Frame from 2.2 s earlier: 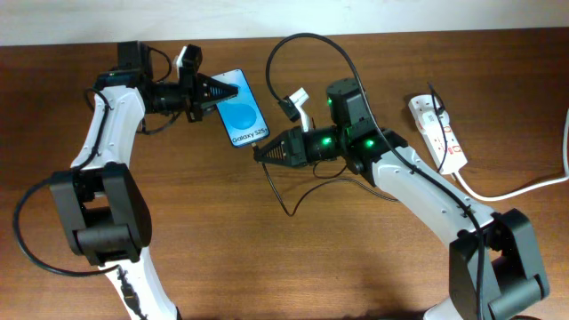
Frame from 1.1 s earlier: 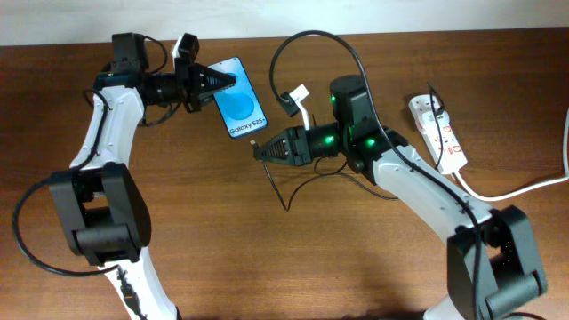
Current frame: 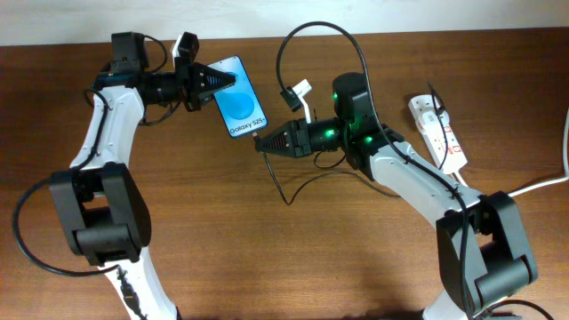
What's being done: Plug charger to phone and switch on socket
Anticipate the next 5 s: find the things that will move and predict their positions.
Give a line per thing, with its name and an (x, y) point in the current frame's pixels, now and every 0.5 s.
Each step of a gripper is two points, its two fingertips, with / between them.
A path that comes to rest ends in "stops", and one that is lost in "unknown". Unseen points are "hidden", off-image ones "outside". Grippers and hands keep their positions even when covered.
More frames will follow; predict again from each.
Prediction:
robot's left gripper: (234, 79)/(234, 79) (237, 78)/(237, 77) (237, 77)/(237, 77) (237, 77)/(237, 76) (237, 76)/(237, 76) (242, 77)/(241, 77) stops

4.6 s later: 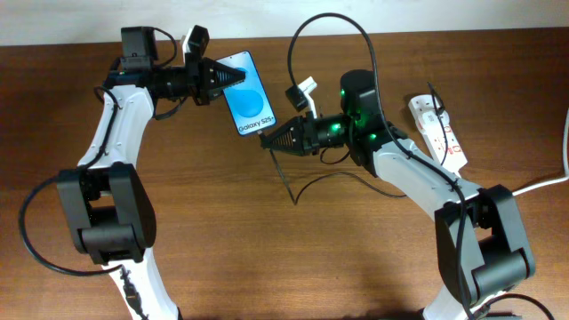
blue Galaxy smartphone: (246, 93) (246, 93) (244, 92) (240, 91) (241, 91) (246, 91) (251, 92) (241, 79) (235, 73) (239, 74) (241, 76)
robot's left gripper: (245, 76)/(244, 75) (245, 76)/(245, 76) (243, 75)/(243, 75) (236, 74)/(235, 73) (235, 74)/(235, 73) (243, 76)/(243, 75) (247, 76)/(247, 75) (231, 58)/(231, 58) (230, 56)/(230, 56) (236, 58)/(236, 57) (237, 58)/(236, 58)
robot's right gripper: (265, 143)/(265, 143) (265, 143)/(265, 144) (255, 145)/(255, 145) (275, 134)/(275, 134) (265, 139)/(265, 139) (265, 139)/(265, 139) (264, 140)/(264, 140) (264, 128)/(264, 128) (262, 126)/(262, 126) (256, 128)/(256, 128) (259, 125)/(260, 125)

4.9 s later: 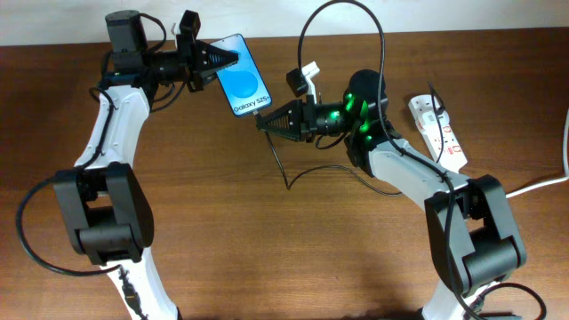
robot's left gripper: (237, 58)/(236, 58) (237, 59)/(237, 58) (236, 58)/(236, 57) (237, 59)/(237, 58) (237, 59)/(237, 58) (241, 59)/(241, 58) (240, 59)/(240, 59) (240, 59)/(240, 59) (240, 59)/(240, 58) (242, 57)/(242, 56) (252, 61)/(251, 60)
robot's right gripper: (259, 125)/(260, 125) (260, 125)/(260, 125) (260, 127)/(260, 127) (260, 126)/(260, 126) (261, 125)/(261, 125) (262, 126)/(262, 126) (262, 126)/(262, 126) (262, 125)/(262, 126) (261, 124)/(261, 124) (264, 122)/(264, 122) (271, 111)/(271, 111)

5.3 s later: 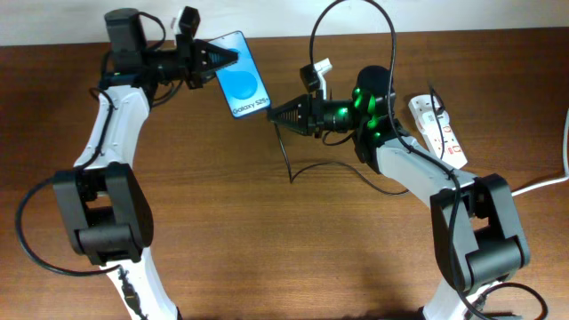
blue Galaxy smartphone: (239, 75) (249, 82) (259, 90) (261, 91) (254, 87) (249, 83) (250, 81) (252, 81) (252, 81) (250, 81) (241, 77)
black charger cable: (339, 163) (344, 172) (350, 181) (348, 178) (346, 175) (344, 173) (341, 172) (340, 171) (340, 171) (342, 171) (351, 177)
robot's left gripper: (238, 58)/(238, 57) (232, 61)/(232, 61) (261, 75)/(261, 74) (260, 72)/(260, 71) (245, 68)/(245, 67) (246, 65)/(246, 65) (246, 63)/(246, 63) stops
robot's right gripper: (269, 117)/(269, 117) (287, 178)/(287, 178) (295, 177)/(296, 177) (281, 150)/(281, 150) (276, 139)/(276, 139) (274, 135)/(274, 135) (268, 136)/(269, 136) stops

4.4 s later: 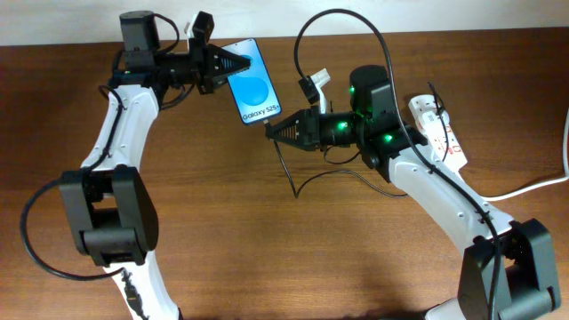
blue Galaxy smartphone: (252, 82) (242, 78) (233, 74) (195, 68) (152, 62) (155, 63) (156, 63) (177, 70) (221, 73) (248, 79) (255, 80)
black charger cable: (340, 171) (350, 176) (359, 181) (362, 183) (365, 185) (365, 185) (365, 183) (360, 171) (360, 185) stops
robot's left gripper: (249, 64)/(249, 63) (251, 64)/(251, 63) (231, 56)/(231, 56) (231, 56)/(231, 56) (148, 48)/(147, 47) (149, 48)/(149, 47) (149, 48)/(149, 47) (179, 54)/(178, 53) (231, 59)/(231, 58) (250, 62)/(250, 62) (253, 63)/(253, 63)
robot's right gripper: (269, 134)/(269, 134) (269, 134)/(269, 134) (302, 161)/(304, 162) (307, 156)/(333, 155) (300, 159)/(322, 146) (292, 178)/(305, 170) (304, 177)/(304, 176) (279, 120)/(280, 120) (275, 149)/(275, 149) (280, 138)/(280, 138) (281, 137)/(281, 136)

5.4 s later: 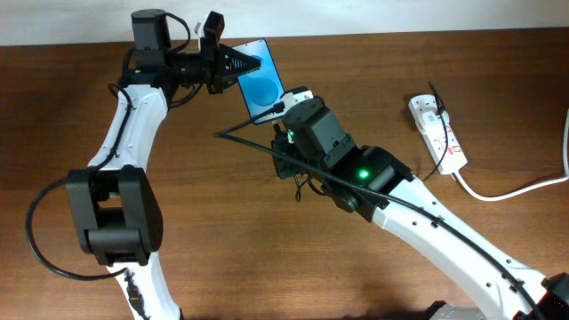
blue Galaxy smartphone: (260, 82) (260, 81) (260, 82) (265, 83) (266, 83) (268, 82) (270, 85) (267, 108) (264, 131) (260, 137) (251, 149)
black charger cable: (360, 180) (360, 181) (360, 180) (360, 181) (361, 181) (361, 179) (360, 179) (350, 177) (340, 175) (337, 175) (331, 185)
robot's left gripper: (259, 64)/(259, 63) (259, 63)/(259, 63) (259, 64)/(259, 63) (266, 66)/(266, 65) (267, 65)/(267, 65) (269, 66)/(269, 65) (272, 67)/(272, 66) (275, 71)/(275, 71) (267, 122)/(268, 122) (263, 123)/(265, 123) (248, 133)/(259, 134)
robot's right gripper: (280, 138)/(280, 138) (279, 140)/(279, 140) (281, 139)/(281, 139) (281, 140)/(281, 140) (285, 138)/(286, 138) (287, 138)/(287, 138) (281, 132)/(298, 129) (308, 139)/(345, 132) (315, 139)/(353, 134) stops

